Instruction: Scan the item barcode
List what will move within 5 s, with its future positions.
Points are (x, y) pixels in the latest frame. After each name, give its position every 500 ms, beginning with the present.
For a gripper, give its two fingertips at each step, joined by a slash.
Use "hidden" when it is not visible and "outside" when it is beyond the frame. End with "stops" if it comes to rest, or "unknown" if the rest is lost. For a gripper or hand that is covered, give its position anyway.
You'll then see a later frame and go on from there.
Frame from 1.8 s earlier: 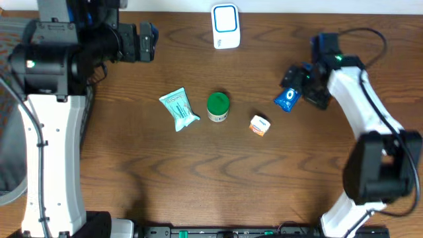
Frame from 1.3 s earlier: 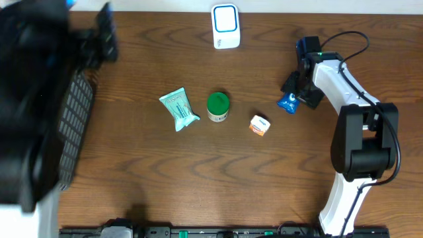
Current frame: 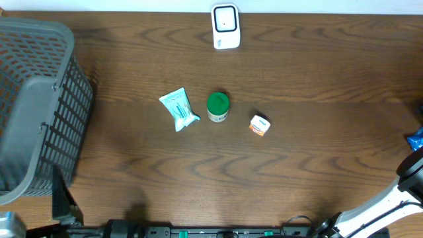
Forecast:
small orange and white pack: (260, 125) (260, 125) (260, 125) (261, 125) (265, 124) (267, 122) (267, 122) (269, 121) (268, 119) (267, 118) hidden
robot's left gripper: outside/(54, 163) outside/(44, 213) outside/(63, 213) (10, 234)/(65, 209) (10, 232)/(65, 208) (10, 232)/(65, 208) (11, 232)/(65, 209) (11, 232)/(66, 209) (15, 228)/(69, 206) stops
robot's right gripper: outside (358, 87)/(385, 106) (280, 108)/(304, 105) (257, 124)/(278, 110) (259, 125)/(267, 118) (254, 130)/(276, 113) (257, 124)/(270, 116) (259, 107)/(262, 105) (251, 105)/(278, 91) (257, 119)/(284, 107) (261, 122)/(275, 116)

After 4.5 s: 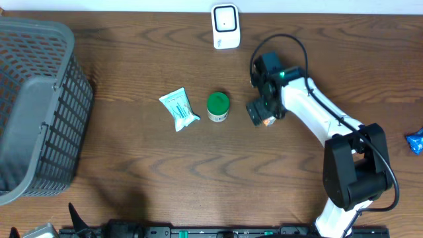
small orange and white pack: (267, 118) hidden hidden (240, 81) (220, 84) (219, 54) (217, 23) (217, 7) (219, 13) (221, 15) (214, 19)
robot's left gripper: (15, 227)/(69, 205) (15, 227)/(69, 205) (15, 227)/(69, 205) (11, 230)/(65, 205) (19, 190)/(69, 166) (28, 184)/(75, 162) (29, 185)/(76, 162) (30, 185)/(77, 163) (30, 185)/(77, 163) (30, 185)/(77, 163) (34, 187)/(80, 167)
robot's right gripper: (257, 119)/(284, 107) (261, 122)/(275, 116) (265, 111)/(268, 110) (242, 76)/(244, 73) (218, 104)/(217, 100) (218, 103)/(219, 100) (202, 27)/(204, 25) outside/(217, 0) (212, 11)/(211, 13) (217, 14)/(216, 16) (213, 16)/(212, 19)

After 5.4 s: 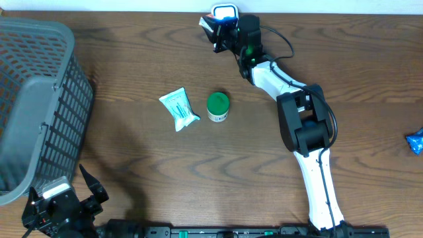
small orange and white pack: (208, 22) (211, 14) hidden hidden hidden (393, 118) stops
robot's left gripper: (34, 187)/(80, 167) (33, 186)/(79, 165) (35, 155)/(84, 138) (86, 135)/(122, 125) (102, 133)/(138, 129) (104, 136)/(140, 132) (105, 137)/(140, 133) (112, 150)/(145, 146) stops
robot's right gripper: (203, 20)/(203, 22) (208, 9)/(208, 12) (301, 12)/(303, 14) (410, 61)/(412, 64) (419, 116)/outside (404, 72)/outside (242, 84)/(274, 87) (210, 83)/(243, 80) (201, 101)/(230, 99) (206, 110)/(230, 109) (216, 113)/(233, 112)

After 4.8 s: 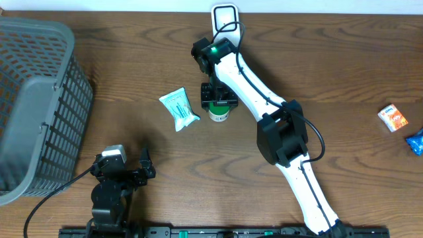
white jar with green lid: (219, 107) (225, 113) (229, 102) (231, 95) hidden hidden hidden hidden (293, 20) (379, 67) (410, 100)
robot's right gripper: (210, 110)/(228, 109) (216, 116)/(234, 114) (208, 112)/(226, 111) (223, 54)/(245, 50) (221, 4)/(243, 3) outside (219, 1)/outside outside (287, 23)/(304, 19) (382, 60)/(398, 70) (410, 86)/outside

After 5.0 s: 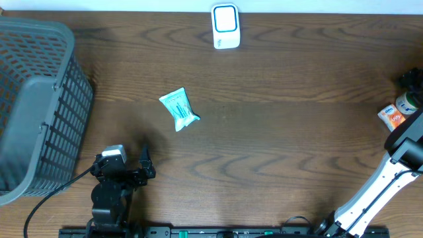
teal wipes packet: (179, 109) (179, 109) (179, 109) (179, 109) (181, 105) (184, 99) (186, 93) (180, 83) (171, 77) (191, 93) (189, 95)
robot's right gripper: (410, 86)/outside (311, 12)/(341, 28) (183, 111)/(207, 100) (172, 112)/(194, 102) (196, 122)/(196, 122) (193, 105)/(194, 106) (186, 94)/(186, 94) (180, 83)/(180, 83) (170, 79)/(170, 79) (183, 91)/(184, 91) (178, 60)/(178, 59)

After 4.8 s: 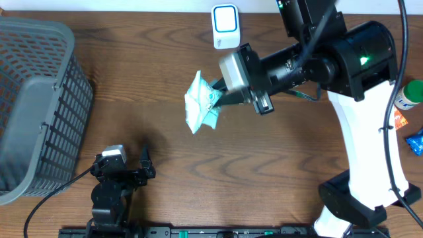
teal wipes packet: (202, 102) (169, 83) (135, 63) (190, 55) (197, 74) (206, 73) (213, 35) (222, 15) (230, 39) (277, 68) (363, 99)
robot's right gripper: (200, 99)/(199, 99) (155, 37)/(155, 36) (135, 63)/(135, 62) (187, 58)/(186, 57) (196, 78)/(196, 78) (207, 82)/(207, 81) (214, 25)/(214, 25) (219, 11)/(219, 12) (217, 32)/(217, 33) (306, 59)/(306, 60) (375, 100)/(376, 100)

